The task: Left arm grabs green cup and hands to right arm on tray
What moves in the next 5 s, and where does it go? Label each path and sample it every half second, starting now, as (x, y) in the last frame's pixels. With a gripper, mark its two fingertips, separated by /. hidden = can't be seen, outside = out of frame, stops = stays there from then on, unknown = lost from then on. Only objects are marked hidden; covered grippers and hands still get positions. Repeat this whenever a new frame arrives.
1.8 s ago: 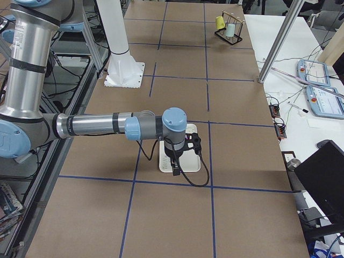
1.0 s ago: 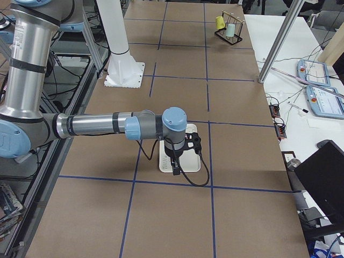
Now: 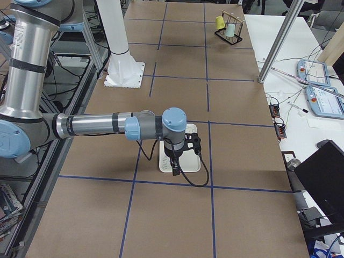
pale green cup: (230, 30) (230, 30) (230, 30) (230, 30) (230, 30) (230, 30) (230, 26) (230, 17) (228, 13) (218, 23) (206, 29)
robot's left gripper: outside (215, 5)/(212, 9) (226, 14)/(225, 18) (230, 21)/(229, 25) (230, 26)/(230, 31) (229, 28)/(229, 33) (230, 29)/(230, 33) (231, 20)/(231, 23) (227, 12)/(228, 14) (218, 24)/(220, 25) (202, 32)/(204, 31)
robot's right gripper: (172, 156)/(175, 173) (172, 156)/(175, 173) (172, 156)/(175, 173) (172, 156)/(175, 174) (172, 156)/(175, 174) (172, 156)/(175, 174) (172, 156)/(175, 173) (172, 156)/(175, 173) (173, 152)/(176, 170) (184, 131)/(185, 148) (191, 97)/(191, 113)

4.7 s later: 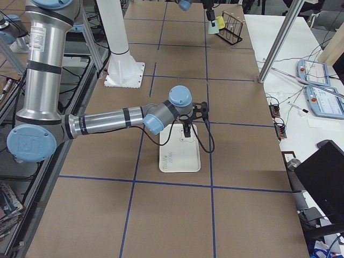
pale green cup: (213, 27) (201, 31) (188, 36) (182, 37) (178, 36) (173, 35) stops
robot's left gripper: (211, 28)/(212, 29) (197, 35)/(199, 33) (185, 39)/(187, 35) (176, 39)/(177, 33) (171, 37)/(173, 30) (169, 37)/(171, 30) (168, 38)/(171, 31) (168, 38)/(170, 31) (168, 38)/(170, 31) (168, 37)/(170, 30) (169, 38)/(172, 28)
robot's right gripper: (187, 117)/(188, 133) (191, 81)/(190, 97) (182, 54)/(182, 70) (170, 36)/(170, 50) (168, 29)/(168, 43) (169, 28)/(169, 41) (171, 25)/(171, 39) (172, 26)/(172, 37) (173, 29)/(173, 33) stops

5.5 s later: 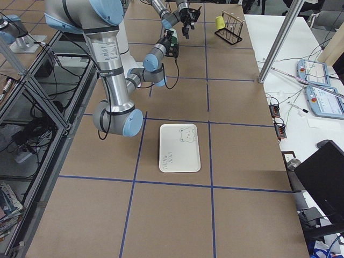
pale green cup: (173, 37) (183, 59) (193, 81) (199, 106) (199, 126) (196, 134) (192, 141) (189, 143) stops
robot's left gripper: (187, 40)/(191, 31) (203, 41)/(207, 38) (206, 29)/(208, 31) (201, 10)/(199, 16) outside/(191, 3) outside stops
robot's right gripper: (173, 33)/(173, 33) (182, 47)/(182, 48) (194, 74)/(193, 75) (198, 100)/(198, 101) (198, 124)/(198, 125) (193, 136)/(193, 136) (191, 137)/(192, 138) (186, 138)/(186, 139) (185, 134)/(186, 144) (184, 131)/(185, 145) (180, 145)/(184, 161)

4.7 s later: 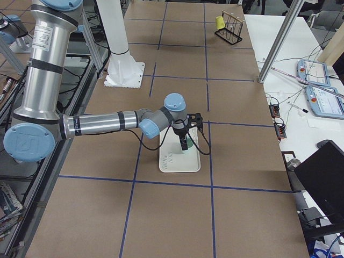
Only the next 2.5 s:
robot's right gripper: (183, 135)/(186, 149) (176, 154)/(179, 171) (171, 162)/(173, 180) stops

